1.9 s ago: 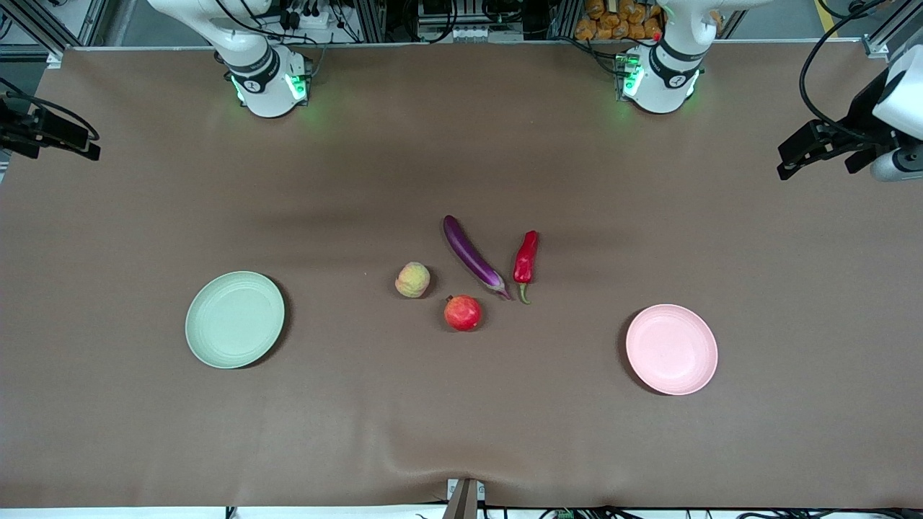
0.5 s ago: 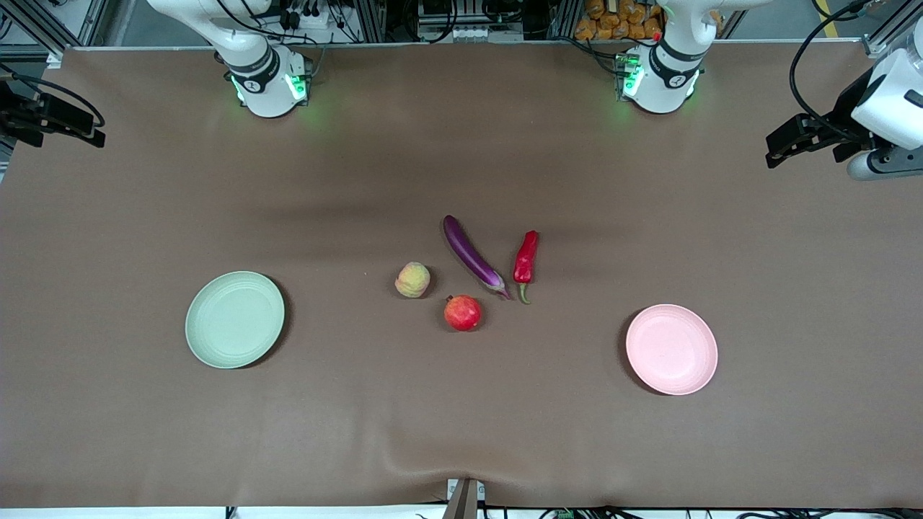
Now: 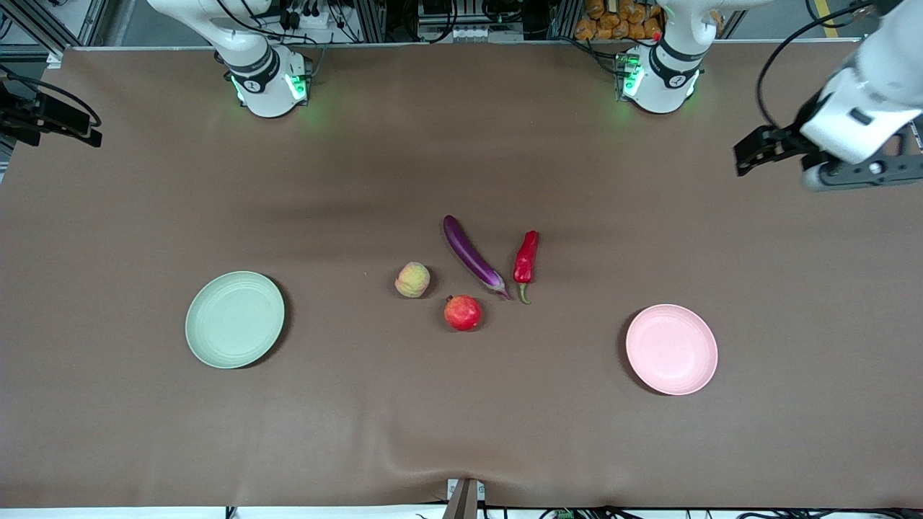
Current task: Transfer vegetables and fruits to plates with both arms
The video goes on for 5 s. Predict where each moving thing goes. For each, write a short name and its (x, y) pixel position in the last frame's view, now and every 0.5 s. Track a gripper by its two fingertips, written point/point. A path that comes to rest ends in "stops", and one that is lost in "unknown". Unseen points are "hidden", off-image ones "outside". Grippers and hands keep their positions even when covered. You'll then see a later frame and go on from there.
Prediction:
red chili pepper: (526, 264) (526, 264) (526, 264) (526, 264) (526, 264) (545, 273) (573, 285) (608, 303) (647, 322) (686, 342) (695, 350)
yellow-green peach: (412, 280) (412, 280) (412, 280) (412, 280) (412, 280) (412, 280) (412, 280) (406, 282) (395, 286) (385, 290) (344, 296)
robot's left gripper: (740, 172)/(800, 167) (660, 196)/(712, 190) (591, 201)/(637, 197) (536, 215)/(576, 209) (516, 242)/(551, 236) (515, 259)/(533, 257) (543, 280)/(555, 277) (633, 305)/(647, 304) (694, 327)/(707, 326) (692, 343)/(706, 341) (688, 345)/(708, 342)
robot's right gripper: (42, 141)/(99, 142) (46, 140)/(103, 140) (79, 159)/(134, 159) (145, 210)/(189, 223) (265, 236)/(302, 262) (324, 255)/(353, 286) (369, 263)/(395, 293) (397, 259)/(424, 284) (403, 266)/(431, 290) (407, 271)/(426, 289) (303, 260)/(322, 284)

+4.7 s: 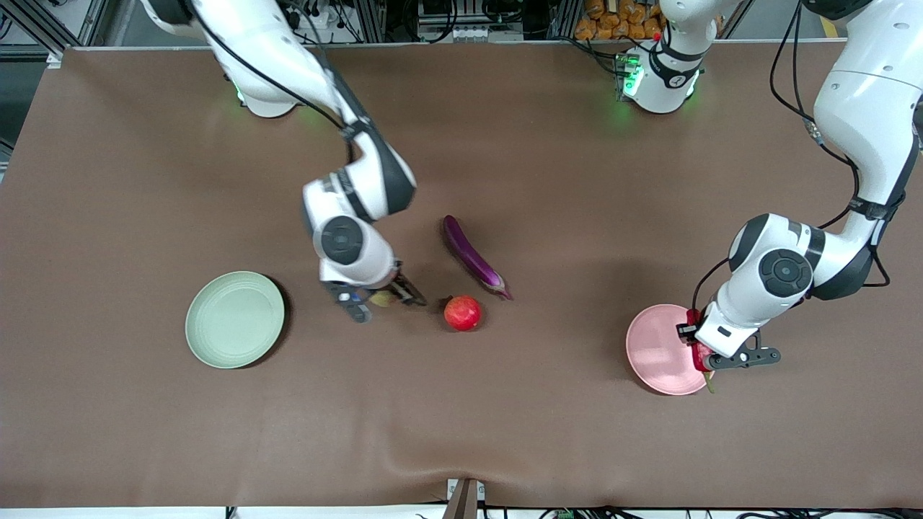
red chili pepper: (699, 349) (693, 351) (686, 353) stops
yellow-green peach: (381, 291) (323, 299) (265, 306) (208, 314) (199, 331) (206, 335) (202, 329) stops
purple eggplant: (475, 257) (475, 257) (475, 257) (475, 257) (475, 257) (474, 257) (486, 265) (543, 291) (641, 338) (664, 358) (657, 362)
robot's left gripper: (689, 342)/(702, 341) (685, 347)/(715, 343) (635, 323)/(676, 313) (503, 258)/(536, 237) (460, 252)/(487, 227) (450, 264)/(475, 240) (463, 267)/(475, 258) (530, 285)/(544, 276) (628, 327)/(644, 320) (653, 359)/(668, 352) (647, 363)/(660, 356)
robot's right gripper: (386, 273)/(405, 292) (243, 259)/(263, 283) (163, 291)/(182, 312) (207, 301)/(226, 319) (207, 294)/(233, 320) (274, 295)/(297, 326) (322, 279)/(346, 314) (340, 276)/(365, 309) (403, 286)/(413, 324) (450, 285)/(452, 322) (459, 289)/(459, 326)

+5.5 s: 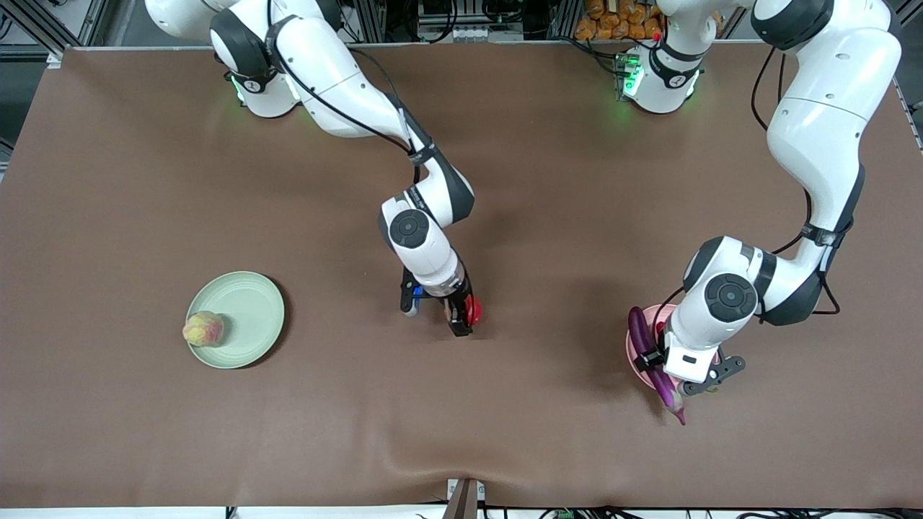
red pomegranate: (463, 313) (446, 312) (369, 311) (279, 313) (224, 317) (228, 317) (233, 317) stops
robot's left gripper: (645, 366)/(673, 351) (645, 368)/(679, 350) (654, 374)/(690, 355) (692, 355)/(738, 340) (727, 318)/(779, 305) (756, 267)/(814, 253) (773, 224)/(830, 210) (764, 195)/(823, 184) (760, 181)/(820, 171) (762, 171)/(823, 160) (767, 164)/(828, 155)
robot's right gripper: (469, 296)/(469, 331) (469, 300)/(470, 331) (383, 297)/(385, 336) (250, 297)/(265, 330) (227, 304)/(243, 333) (229, 303)/(248, 334) (166, 293)/(197, 314) (94, 238)/(135, 248) (54, 157)/(105, 158) stops

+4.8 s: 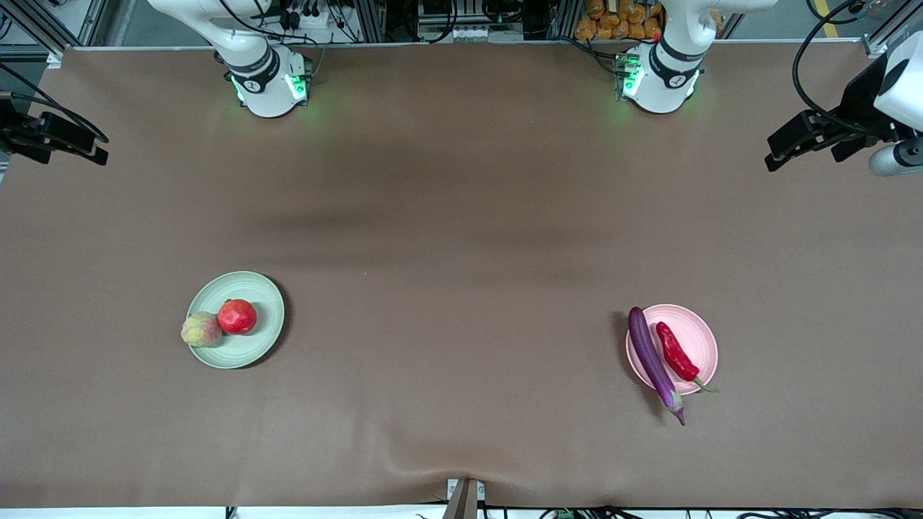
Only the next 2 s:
robot's left gripper: (769, 168)/(830, 158) (761, 155)/(821, 146) (775, 154)/(834, 142) (805, 154)/(864, 142) (814, 162)/(874, 150)

